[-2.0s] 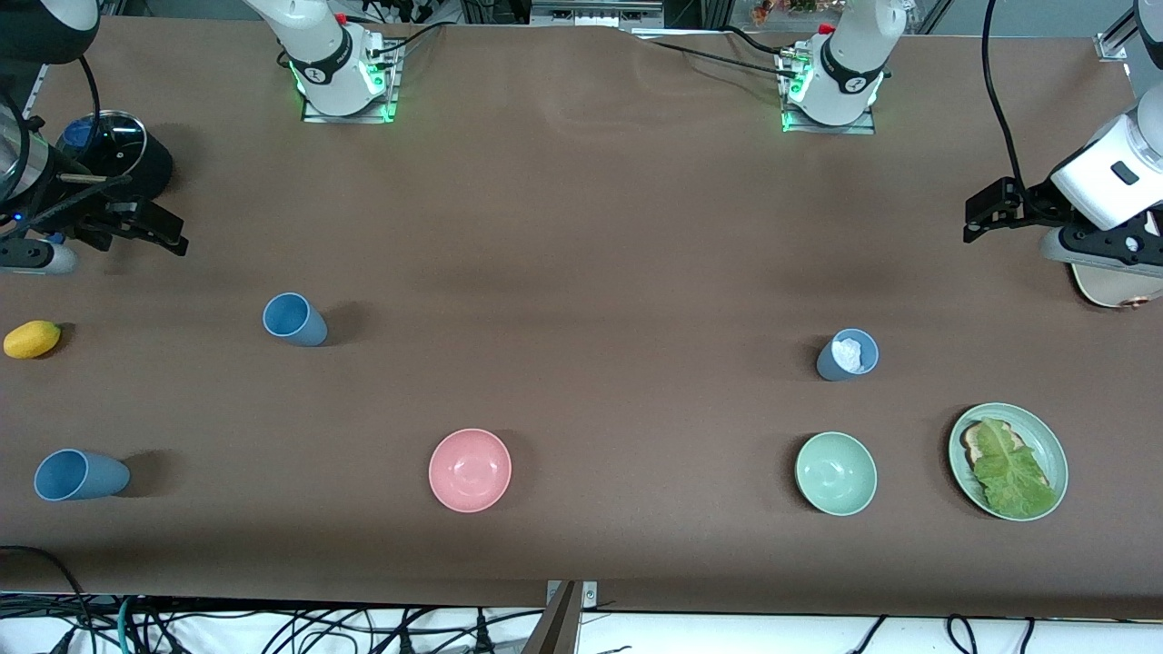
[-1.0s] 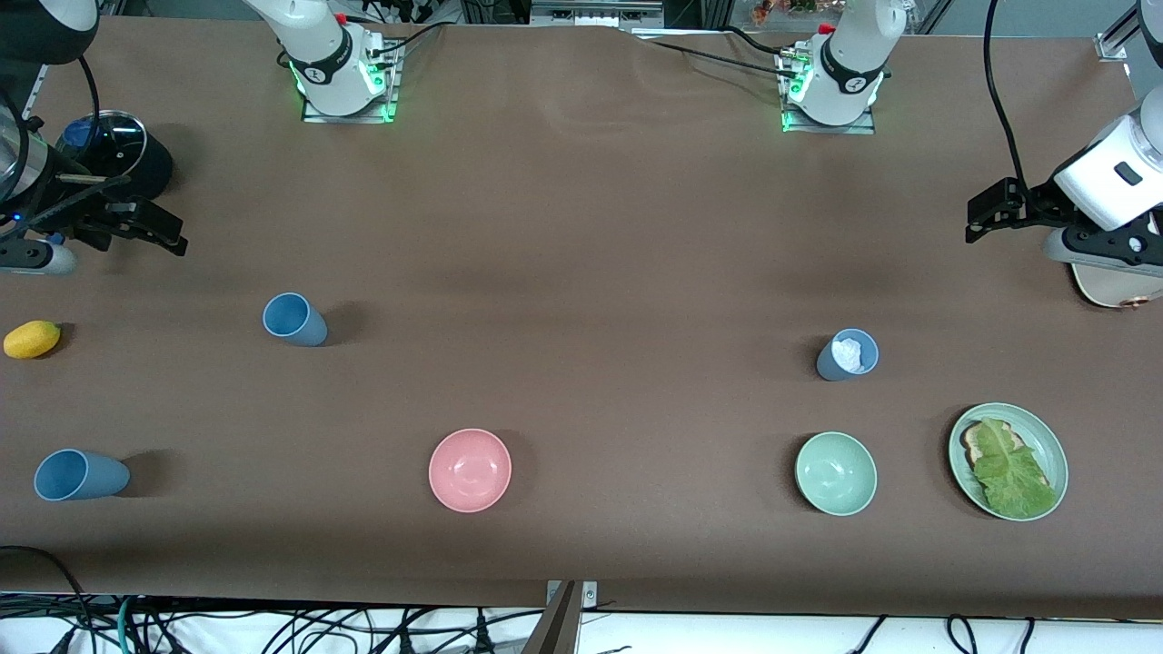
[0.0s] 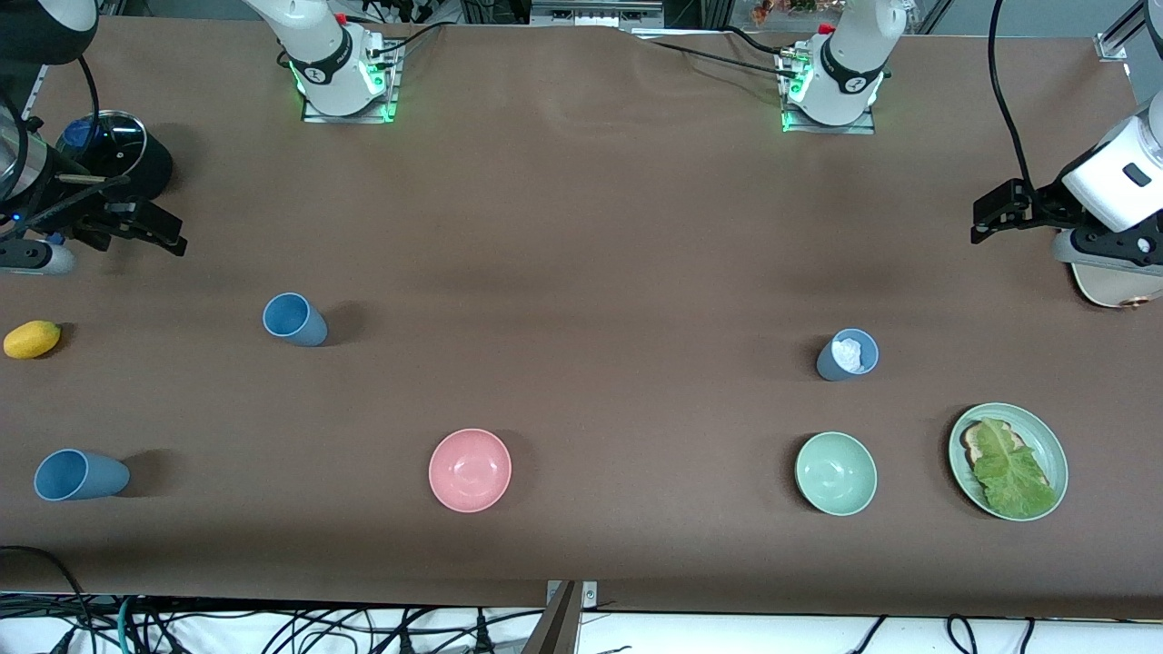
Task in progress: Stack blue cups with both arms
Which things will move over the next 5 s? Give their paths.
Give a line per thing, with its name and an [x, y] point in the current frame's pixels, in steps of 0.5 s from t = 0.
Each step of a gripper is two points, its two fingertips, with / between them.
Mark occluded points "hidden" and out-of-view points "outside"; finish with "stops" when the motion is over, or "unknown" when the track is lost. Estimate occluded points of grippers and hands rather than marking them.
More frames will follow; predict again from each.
blue cup with white contents: [847, 354] [847, 354] [847, 354] [847, 354] [847, 354] [847, 354] [847, 354] [844, 355] [840, 357] [818, 357] [686, 334]
robot's left gripper: [976, 237]/[1050, 248] [976, 236]/[1050, 248] [973, 235]/[1046, 247] [968, 234]/[1041, 247] [963, 236]/[1035, 250] [908, 292]/[967, 305] [884, 337]/[939, 347] [857, 351]/[907, 361] [859, 356]/[884, 361] [844, 359]/[847, 359] [703, 330]/[705, 330]
robot's right gripper: [110, 245]/[180, 250] [110, 245]/[180, 250] [110, 245]/[180, 250] [110, 245]/[180, 250] [110, 245]/[180, 250] [112, 246]/[181, 251] [127, 259]/[193, 264] [145, 277]/[204, 285] [157, 296]/[213, 305] [212, 316]/[263, 322] [230, 317]/[281, 320]

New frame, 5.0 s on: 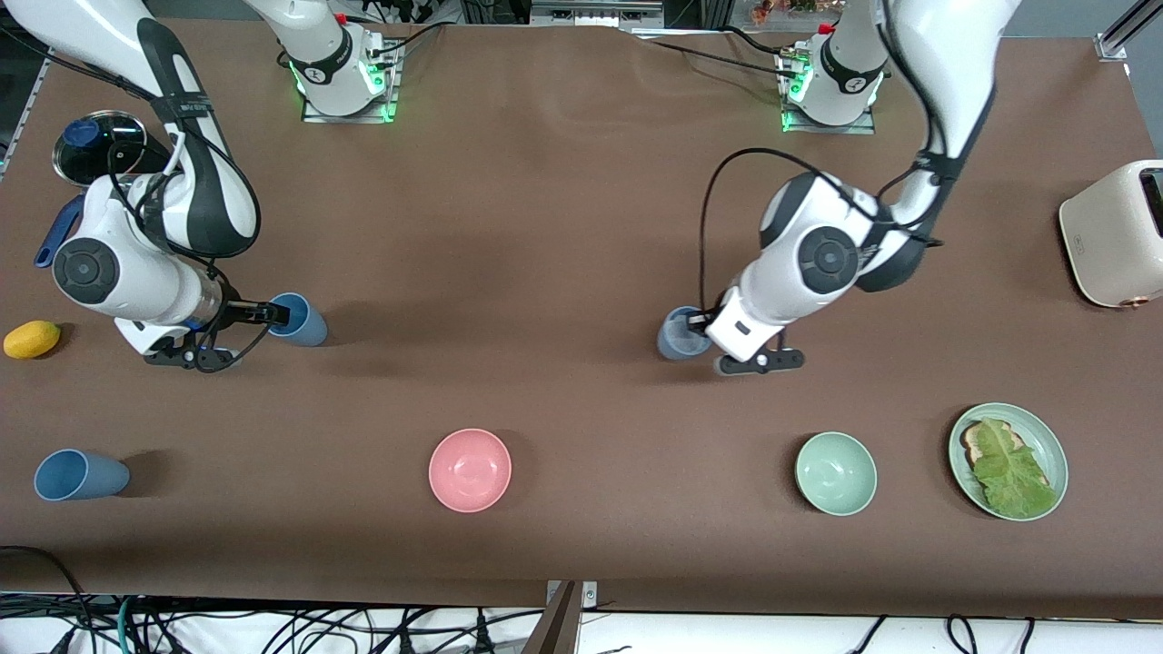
blue cup with white contents: [685, 334] [628, 341] stops
empty blue cup: [294, 320] [294, 320] [296, 318] [324, 315] [401, 310] [470, 308] [535, 308] [599, 307] [619, 311] [619, 317] [618, 322]
robot's left gripper: [702, 330]/[704, 330] [642, 335]/[646, 334] [629, 323]/[668, 316] [718, 325]/[776, 324] [849, 306]/[916, 307] [941, 287]/[1012, 295] [954, 277]/[1025, 283] [952, 263]/[1024, 269] stops
robot's right gripper: [230, 317]/[281, 320] [245, 315]/[287, 318] [268, 316]/[272, 316] [280, 313]/[283, 314] [370, 304]/[373, 305] [457, 282]/[459, 283] [541, 280]/[544, 282] [592, 290]/[595, 291] [600, 300]/[602, 301] [601, 309]/[604, 310] [598, 313]/[601, 315]

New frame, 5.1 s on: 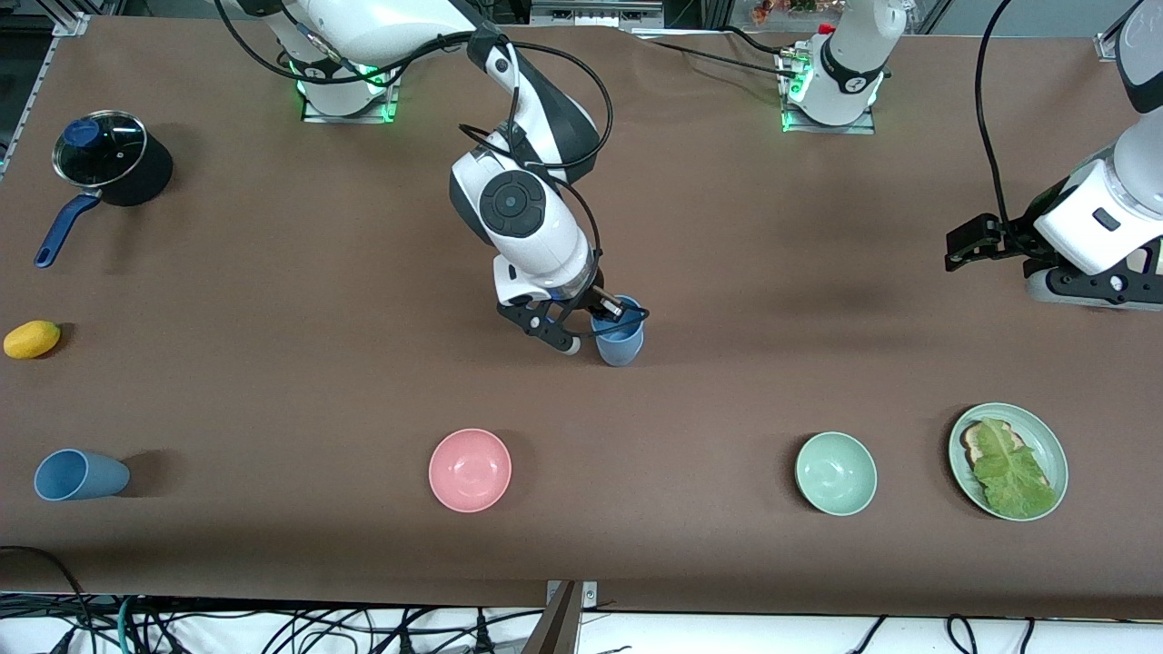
robot's left gripper: [950, 263]/[1021, 270] [937, 261]/[1006, 270] [939, 262]/[1008, 270] [939, 262]/[1008, 270] [939, 262]/[1008, 270] [938, 261]/[1008, 269] [938, 261]/[1008, 269] [936, 261]/[1006, 269] [936, 261]/[1006, 269] [941, 255]/[1012, 263] [936, 219]/[1007, 229]
robot's right gripper: [598, 313]/[601, 314] [600, 311]/[602, 312] [598, 311]/[601, 312] [595, 310]/[602, 314] [577, 302]/[615, 324] [537, 298]/[583, 325] [455, 290]/[507, 313] [388, 287]/[444, 308] [330, 294]/[389, 309] [173, 281]/[235, 283] [118, 212]/[186, 212]

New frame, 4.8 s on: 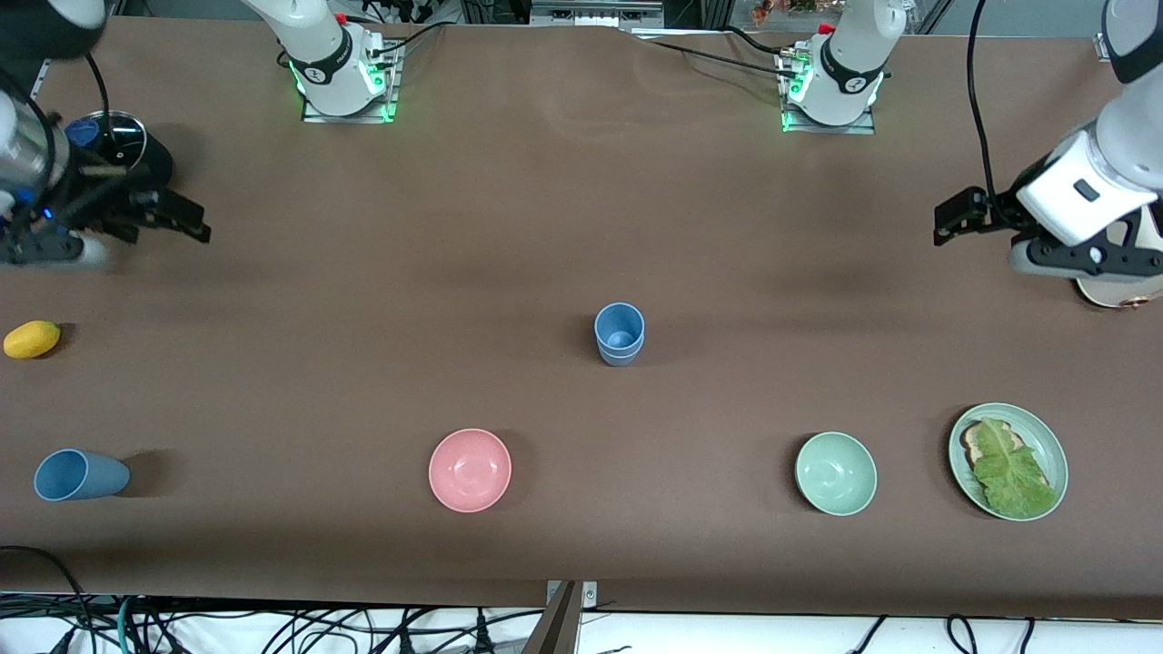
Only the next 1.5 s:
robot's right gripper: [138, 237]/[204, 237] [105, 207]/[173, 209] [100, 223]/[168, 226] [97, 231]/[165, 234]

